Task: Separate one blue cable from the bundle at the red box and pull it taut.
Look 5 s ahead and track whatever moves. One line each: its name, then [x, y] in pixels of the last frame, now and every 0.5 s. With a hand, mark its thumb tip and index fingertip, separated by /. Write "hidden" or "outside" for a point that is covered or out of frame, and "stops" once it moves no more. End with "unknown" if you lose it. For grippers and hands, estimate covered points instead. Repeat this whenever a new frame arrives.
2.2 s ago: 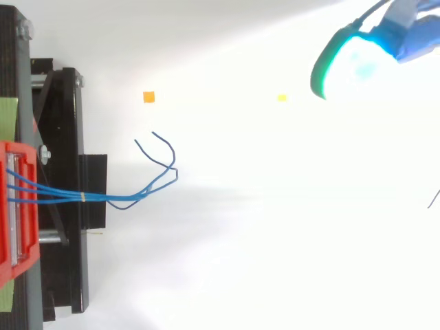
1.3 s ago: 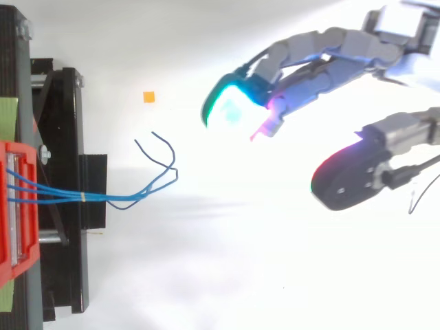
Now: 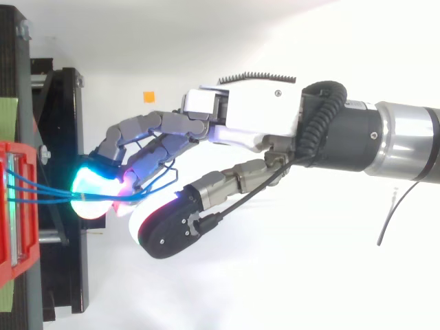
blue cable with curved end: [118, 197] [118, 196] [118, 195] [118, 196] [118, 195] [119, 198] [120, 201] [118, 206] [116, 211] [117, 213] [120, 213]
blue cable with kinked end: [121, 195] [121, 194] [121, 193] [121, 194] [121, 194] [122, 197] [122, 201] [120, 207] [118, 212] [120, 214] [123, 215]
blue cable with hooked end: [96, 197] [96, 196] [96, 196] [96, 196] [96, 196] [96, 199] [96, 203] [96, 207] [95, 212] stops
small beige band: [83, 197] [83, 196] [83, 195] [83, 195] [83, 195] [83, 198] [82, 202] [84, 207] [87, 212] stops
five-fingered robot hand: [140, 237]/[88, 212] [136, 231]/[89, 210] [133, 226]/[90, 208] [120, 225]/[80, 210] [114, 224]/[81, 210] [111, 219]/[85, 212] [107, 214]/[86, 215] [113, 226]/[88, 220] [118, 238]/[91, 226] [117, 238]/[94, 228] [111, 230]/[98, 228]

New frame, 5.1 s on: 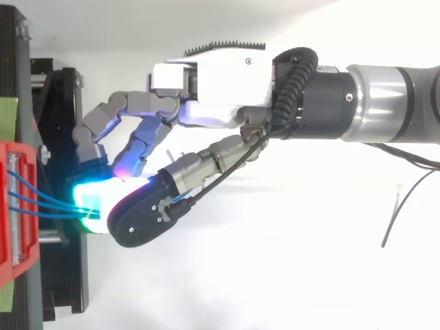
blue cable with hooked end: [96, 214] [96, 218] [96, 217] [95, 217] [95, 217] [95, 217] [95, 220] [94, 222] [94, 221] [94, 222] [93, 226]
small beige band: [89, 214] [87, 217] [90, 216] [87, 214] [84, 213] [81, 212] [80, 213] [80, 213] [82, 212] [83, 211] [85, 211]
five-fingered robot hand: [109, 229]/[98, 228] [120, 237]/[97, 228] [129, 253]/[97, 228] [127, 251]/[96, 228] [124, 249]/[95, 227] [123, 249]/[95, 227] [130, 255]/[97, 228] [135, 259]/[100, 228] [126, 250]/[101, 226] [124, 248]/[103, 225] [134, 256]/[105, 225]

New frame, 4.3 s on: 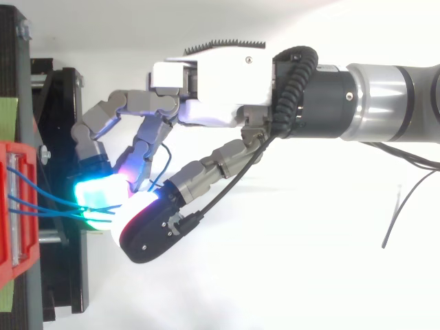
blue cable with curved end: [117, 206] [120, 208] [124, 209] [120, 208] [120, 209] [122, 211] [121, 213] [119, 215] [117, 217] [117, 219] [116, 214]
blue cable with kinked end: [122, 215] [122, 216] [122, 217] [122, 216] [121, 218] [119, 223] [118, 224] [119, 224] [119, 224] [119, 227] [119, 229]
blue cable with hooked end: [94, 220] [93, 224] [93, 228] stops
small beige band: [82, 210] [85, 211] [87, 211] [84, 210] [86, 211] [89, 214] [90, 217] [90, 219] [90, 222] [91, 225] [88, 227]
five-fingered robot hand: [120, 245]/[102, 225] [130, 253]/[104, 225] [140, 261]/[107, 225] [122, 243]/[105, 225] [125, 247]/[105, 225] [136, 258]/[106, 226] [135, 258]/[105, 226] [130, 255]/[103, 226] [126, 252]/[102, 226] [128, 252]/[106, 227] [120, 245]/[103, 225]

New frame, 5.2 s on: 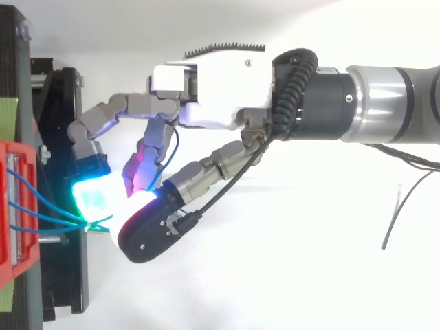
five-fingered robot hand: [119, 244]/[102, 225] [126, 251]/[111, 225] [134, 258]/[118, 226] [129, 252]/[113, 227] [139, 263]/[119, 228] [130, 251]/[109, 226] [125, 246]/[110, 226] [122, 241]/[113, 227] [115, 234]/[112, 227] [114, 235]/[110, 226] [125, 244]/[105, 225]

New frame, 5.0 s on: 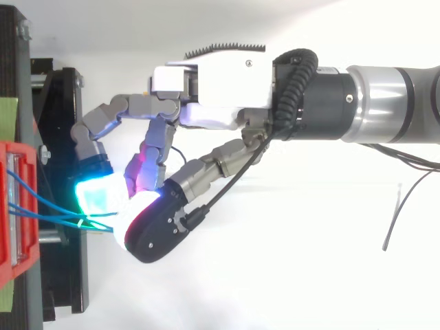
blue cable with curved end: [121, 213] [119, 214] [120, 213] [132, 218] [142, 209] [145, 204] [146, 206] [146, 207] [154, 205] [155, 211] [160, 203]
blue cable with kinked end: [117, 228] [117, 228] [118, 224] [123, 214] [132, 194] [136, 184] [136, 186] [136, 186] [137, 187] [137, 191] [139, 183]
blue cable with hooked end: [93, 229] [93, 230] [94, 229] [98, 222] [102, 201] [103, 192] [102, 191] [102, 191] [102, 191] [102, 190] [103, 183]
small beige band: [80, 223] [80, 223] [89, 222] [132, 219] [169, 203] [178, 197] [178, 199] [178, 199] [178, 199] [181, 205] [188, 195]
five-fingered robot hand: [125, 244]/[105, 225] [120, 243]/[107, 226] [125, 241]/[117, 225] [158, 237]/[153, 226] [186, 220]/[184, 212] [194, 212]/[191, 204] [195, 215]/[191, 206] [195, 216]/[191, 206] [195, 216]/[192, 206] [199, 219]/[192, 207] [206, 209]/[200, 197]

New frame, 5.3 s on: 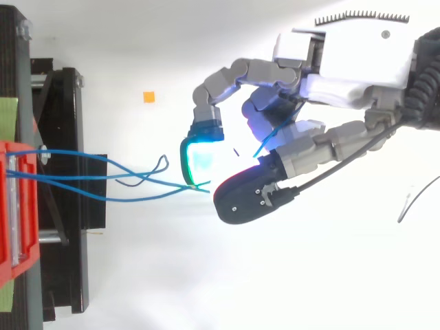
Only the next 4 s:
blue cable with curved end: [164, 195] [161, 211] [155, 228] [154, 233] [157, 225] stops
blue cable with kinked end: [140, 177] [139, 188] [136, 199] [131, 192] [126, 187] stops
blue cable with hooked end: [104, 177] [104, 180] [103, 184] [94, 190] stops
small beige band: [193, 187] [191, 204] [189, 222] [190, 227] [197, 219] stops
five-fingered robot hand: [212, 201]/[206, 188] [210, 216]/[201, 204] [209, 233]/[195, 221] [208, 241]/[194, 227] [214, 234]/[204, 218] stops

